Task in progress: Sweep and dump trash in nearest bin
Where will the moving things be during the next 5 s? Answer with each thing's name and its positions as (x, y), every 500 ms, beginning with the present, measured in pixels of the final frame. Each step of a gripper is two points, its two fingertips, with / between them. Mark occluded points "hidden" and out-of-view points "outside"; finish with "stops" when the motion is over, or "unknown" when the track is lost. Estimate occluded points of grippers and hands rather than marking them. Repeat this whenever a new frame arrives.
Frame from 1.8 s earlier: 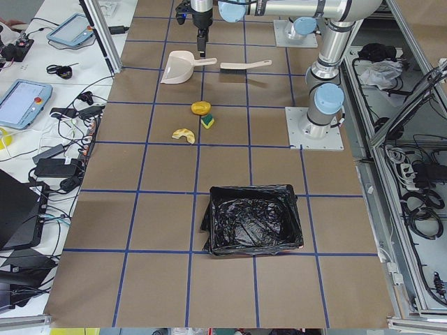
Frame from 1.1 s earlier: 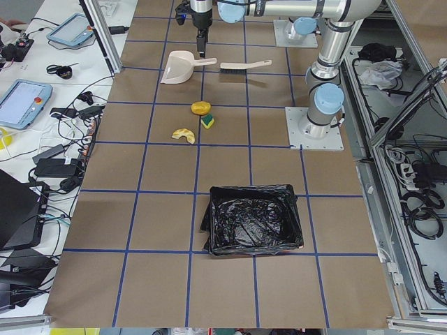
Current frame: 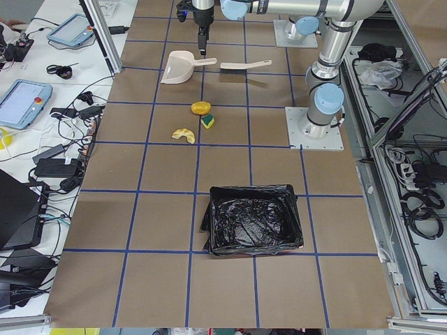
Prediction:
beige dustpan: (182, 67) (182, 67) (182, 67) (182, 67) (182, 67) (182, 67) (181, 66) (177, 64) (174, 61) (171, 79) (169, 106)
robot's left gripper: (204, 54)/(207, 40) (209, 53)/(211, 39) (205, 56)/(208, 42) (196, 57)/(198, 43) (195, 57)/(198, 44) (202, 64)/(206, 53) (207, 67)/(210, 57) (210, 64)/(212, 60) (201, 60)/(203, 56) (187, 72)/(191, 68) (186, 106)/(192, 101)
robot's right gripper: outside (248, 30)/(243, 21) (254, 53)/(249, 44) (259, 65)/(255, 55) (262, 68)/(259, 58) (264, 70)/(261, 60) (264, 70)/(262, 63) (263, 68)/(263, 65) (263, 67)/(262, 64) (257, 61)/(257, 58) (249, 59)/(250, 55)

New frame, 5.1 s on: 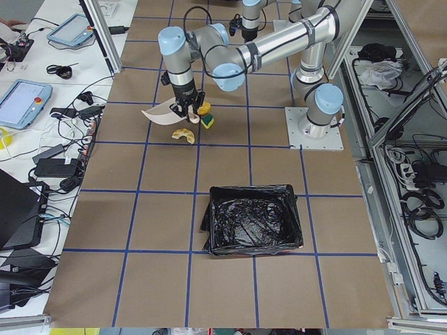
beige dustpan: (168, 112) (178, 133) (187, 153) (190, 162) (189, 159) stops
beige hand brush: hidden hidden (219, 83) (223, 88) (231, 98) (233, 104) (230, 107) (226, 110) (222, 114) (216, 119) (213, 121)
green and yellow sponge: (207, 121) hidden hidden hidden hidden hidden hidden hidden hidden hidden (192, 141)
robot's left gripper: (188, 118)/(195, 113) (197, 160)/(205, 157) (188, 180)/(197, 179) (185, 187)/(194, 186) (182, 184)/(190, 184) stops
robot's right gripper: (247, 59)/(248, 56) (241, 69)/(242, 65) (240, 86)/(242, 82) (241, 102)/(244, 98) (247, 111)/(251, 108) (252, 118)/(255, 114) (251, 122)/(254, 118) (246, 122)/(249, 119) (239, 123)/(242, 119) (238, 127)/(239, 123) (235, 127)/(235, 124)

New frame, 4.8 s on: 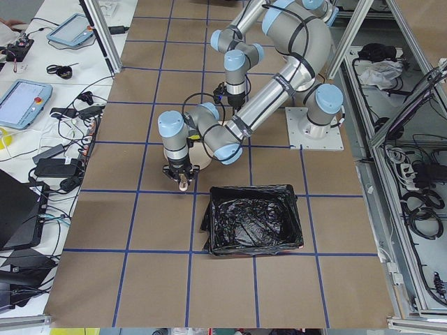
beige hand brush: (213, 121) (211, 121) (210, 120) (201, 102) (192, 97) (185, 102) (181, 107) (189, 115) (197, 123) (200, 123) (202, 120)
green and yellow sponge: (191, 139) (193, 145) (195, 150) (195, 151) (195, 151) (195, 151) (195, 152) (196, 154) (196, 156) stops
robot's right gripper: (236, 128)/(237, 124) (235, 128)/(233, 125) (233, 124)/(232, 121) (226, 102)/(227, 99) (210, 92)/(211, 89) (200, 100)/(201, 97) (207, 108)/(207, 104) (220, 120)/(220, 117) (226, 132)/(226, 129) (228, 134)/(226, 131) (229, 126)/(227, 124)

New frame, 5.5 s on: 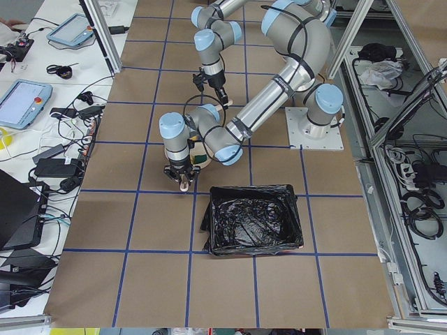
beige dustpan: (188, 158) (188, 157) (189, 156) (190, 148) (190, 138) (190, 127) (190, 117) (181, 95) (171, 72) (175, 78) (185, 97)
beige hand brush: (204, 116) (202, 113) (201, 108) (196, 80) (204, 69) (216, 67) (229, 65) (232, 66) stops
yellow oval bread roll: hidden hidden hidden hidden hidden hidden (186, 100) (175, 81) (164, 60) (166, 67) (174, 88)
green and yellow sponge: (199, 159) (200, 159) (200, 158) (202, 150) (202, 141) (201, 132) (201, 122) (194, 100) (186, 76) (191, 80) (201, 96)
curved yellow croissant: hidden hidden hidden hidden hidden hidden hidden hidden (165, 70) (173, 84) (185, 104)
robot's left gripper: (182, 184)/(190, 184) (182, 184)/(190, 184) (182, 182)/(190, 182) (184, 174)/(192, 174) (186, 163)/(194, 163) (188, 149)/(195, 148) (189, 136)/(197, 135) (183, 114)/(190, 112) (177, 96)/(185, 94) (182, 97)/(190, 93) (199, 118)/(207, 113)
robot's right gripper: (225, 110)/(223, 107) (225, 109)/(223, 106) (221, 104)/(219, 101) (213, 76)/(213, 74) (231, 64)/(231, 60) (246, 63)/(246, 59) (253, 65)/(253, 61) (255, 66)/(255, 62) stops

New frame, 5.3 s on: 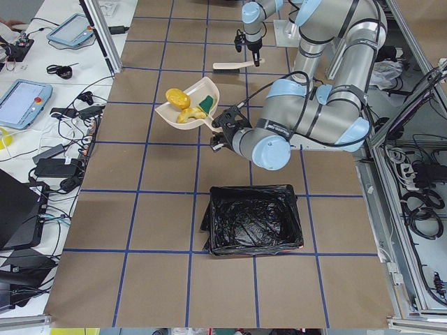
beige dustpan: (191, 106) (213, 131) (235, 155) (240, 175) (261, 189) (282, 203) (293, 210) (293, 208) (274, 193) (240, 163) (216, 133)
yellow oval bread roll: (178, 98) (199, 125) (219, 151) (224, 172) (238, 185) (253, 197) (260, 203) stops
green and yellow sponge: (206, 105) (229, 128) (250, 151) (255, 169) (265, 182) (274, 194) (278, 202) (274, 203) stops
curved yellow croissant: (191, 114) (214, 140) (237, 164) (244, 183) (255, 197) (266, 211) (268, 219) (257, 219) (252, 219) stops
robot's left gripper: (214, 132)/(221, 127) (245, 158)/(252, 151) (270, 178)/(277, 170) (281, 197)/(287, 189) (307, 212)/(311, 203) (328, 220)/(331, 211) (330, 220)/(333, 210) (329, 215)/(332, 205) (315, 201)/(319, 191) (268, 165)/(274, 157) (220, 118)/(226, 111)
robot's right gripper: (256, 67)/(256, 63) (254, 68)/(254, 64) (252, 67)/(252, 64) (254, 67)/(254, 64) (255, 67)/(255, 64) (255, 67)/(255, 64) (255, 68)/(255, 64) (255, 68)/(254, 64) (255, 69)/(254, 63) (246, 64)/(245, 56) (228, 40)/(226, 31)

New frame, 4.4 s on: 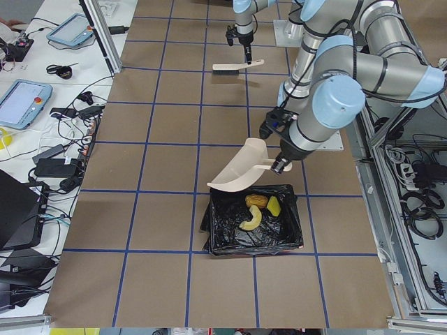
beige dustpan: (243, 167) (220, 137) (196, 107) (173, 77) (169, 70) (167, 64) (168, 62) (170, 62) (172, 61) (176, 64) (179, 66)
robot's left gripper: (276, 171)/(281, 163) (225, 126)/(232, 119) (199, 82)/(204, 76) (187, 65)/(190, 59) (185, 56)/(188, 51) (186, 52)/(188, 47) (187, 53)/(188, 48) (191, 53)/(192, 48) (194, 53)/(195, 49) (199, 56)/(200, 52) (204, 58)/(204, 54)
robot's right gripper: (249, 66)/(248, 58) (230, 45)/(229, 36) (218, 10)/(216, 2) outside stops

